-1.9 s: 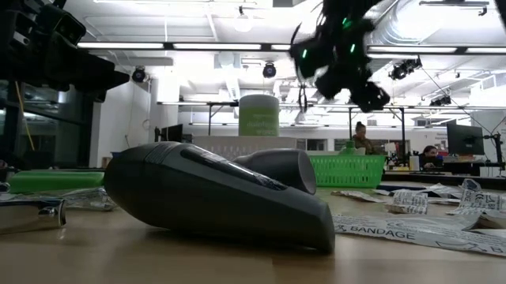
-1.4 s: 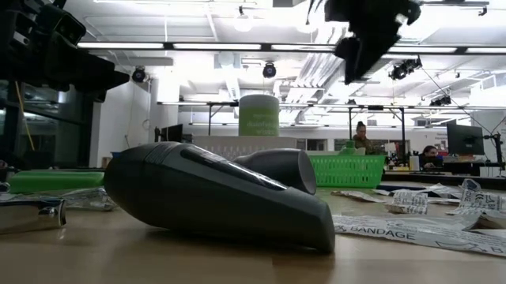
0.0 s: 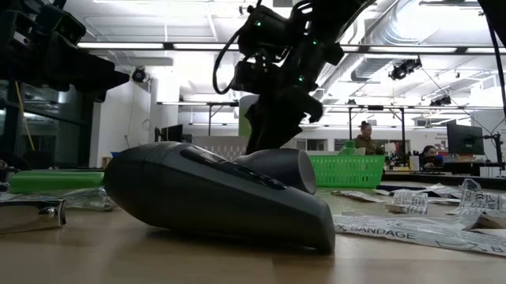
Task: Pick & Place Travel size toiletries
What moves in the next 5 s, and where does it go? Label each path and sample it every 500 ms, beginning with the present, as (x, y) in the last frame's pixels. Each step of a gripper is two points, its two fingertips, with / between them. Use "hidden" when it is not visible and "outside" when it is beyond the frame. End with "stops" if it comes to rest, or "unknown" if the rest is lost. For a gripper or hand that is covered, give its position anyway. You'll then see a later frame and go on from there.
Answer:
small green bottle: hidden hidden hidden (301, 178) (301, 165) (312, 129) (331, 78) (328, 103) (325, 129) (325, 144) (324, 149)
robot's right gripper: (253, 165)/(248, 163) (248, 176)/(244, 174) (263, 191)/(255, 186) (267, 193)/(260, 187) (271, 184)/(265, 181) (264, 106)/(262, 106) (305, 74)/(307, 74) (313, 90)/(318, 91) (314, 116)/(320, 117) (319, 129)/(324, 130) (319, 134)/(325, 135)

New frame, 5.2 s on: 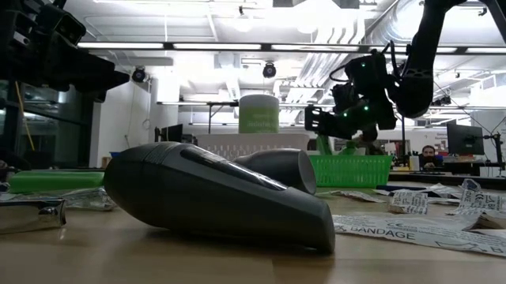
small green bottle: (324, 149) (328, 157) (331, 164) (332, 172) stops
robot's left gripper: (125, 84)/(111, 74) (125, 83)/(111, 73) (125, 84)/(111, 74) (125, 84)/(111, 74) (125, 84)/(111, 74) (125, 84)/(111, 74) (125, 84)/(111, 74) (127, 77)/(114, 65) (130, 91)/(126, 77) (24, 95)/(14, 75) outside
robot's right gripper: (317, 132)/(323, 133) (324, 144)/(331, 144) (321, 144)/(330, 145) (309, 130)/(321, 131) (288, 98)/(292, 103) (274, 85)/(275, 94) (296, 109)/(296, 113) (322, 72)/(318, 79) (321, 68)/(318, 72) (322, 79)/(321, 83) (333, 82)/(328, 87)

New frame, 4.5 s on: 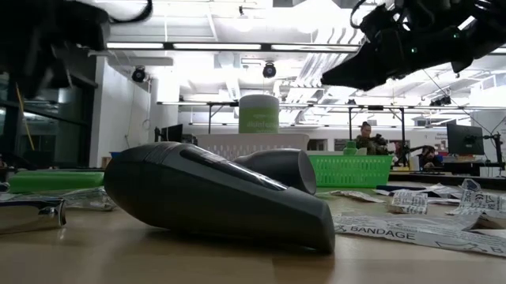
small green bottle: hidden hidden hidden hidden hidden hidden hidden hidden hidden (55, 71) (204, 71)
robot's left gripper: (24, 95)/(14, 75) outside outside outside outside outside outside outside outside (65, 90)/(56, 83) (200, 82)/(204, 84)
robot's right gripper: (322, 79)/(321, 83) (333, 82)/(328, 87) (334, 73)/(327, 79) (333, 74)/(327, 79) (334, 75)/(327, 80) (335, 85)/(329, 89) (335, 86)/(329, 90) (335, 86)/(329, 90) (335, 86)/(329, 90) (331, 83)/(327, 86) (319, 54)/(316, 64)

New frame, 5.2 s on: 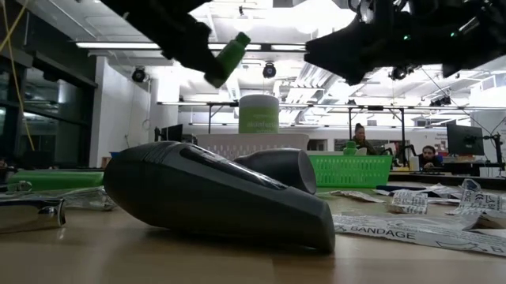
small green bottle: (227, 61) (253, 75) (258, 73) (259, 74) (286, 88) (320, 119) (332, 146) (340, 159) (343, 168) stops
robot's left gripper: (221, 72)/(225, 75) (244, 86)/(250, 91) (250, 81)/(256, 86) (251, 81)/(257, 86) (240, 75)/(252, 83) (202, 80)/(214, 85) (178, 79)/(190, 80) (174, 68)/(185, 67) stops
robot's right gripper: (303, 48)/(302, 58) (264, 51)/(274, 65) (250, 58)/(263, 70) (252, 69)/(257, 74) (275, 84)/(280, 85) (319, 118)/(324, 118) (331, 144)/(335, 143) (336, 154)/(340, 153) (340, 155)/(347, 154) (339, 125)/(350, 126) (344, 112)/(354, 115)

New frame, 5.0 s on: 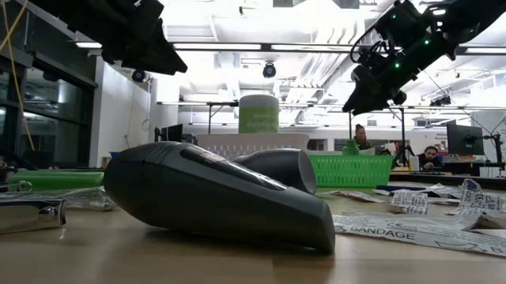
robot's left gripper: (175, 70)/(186, 68) (175, 70)/(186, 68) (175, 70)/(186, 68) (177, 74)/(187, 70) (182, 90)/(192, 85) (146, 115)/(154, 113) (126, 149)/(116, 147) (123, 153)/(106, 146) (138, 169)/(117, 165) (126, 194)/(105, 198) (117, 183)/(103, 188)
robot's right gripper: (344, 112)/(354, 115) (345, 114)/(354, 116) (343, 112)/(350, 115) (349, 118)/(355, 122) (338, 95)/(339, 106) (340, 77)/(334, 91) (343, 74)/(334, 86) (344, 74)/(334, 85) (344, 74)/(335, 85) (347, 78)/(337, 88) (348, 79)/(338, 90)

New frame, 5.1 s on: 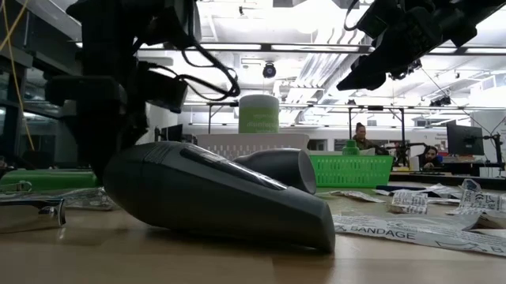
flat green toiletry container: (55, 181) (53, 181) (53, 181) (53, 181) (142, 142) (232, 103) (262, 74) (286, 51) (282, 52) (283, 59) (296, 72)
robot's left gripper: (120, 183)/(107, 187) (114, 191)/(101, 195) (104, 195)/(95, 198) (100, 196)/(94, 198) (159, 157)/(156, 159) (263, 80)/(265, 80) (305, 26)/(306, 22) (297, 28)/(301, 25) (293, 29)/(298, 27) (292, 35)/(296, 34) (289, 38)/(297, 35)
robot's right gripper: (348, 79)/(338, 90) (349, 80)/(339, 91) (350, 82)/(340, 92) (350, 82)/(340, 92) (354, 86)/(343, 96) (347, 87)/(336, 97) (324, 80)/(312, 91) (299, 61)/(304, 71) (268, 64)/(281, 69) (265, 53)/(278, 58) (273, 63)/(279, 65)

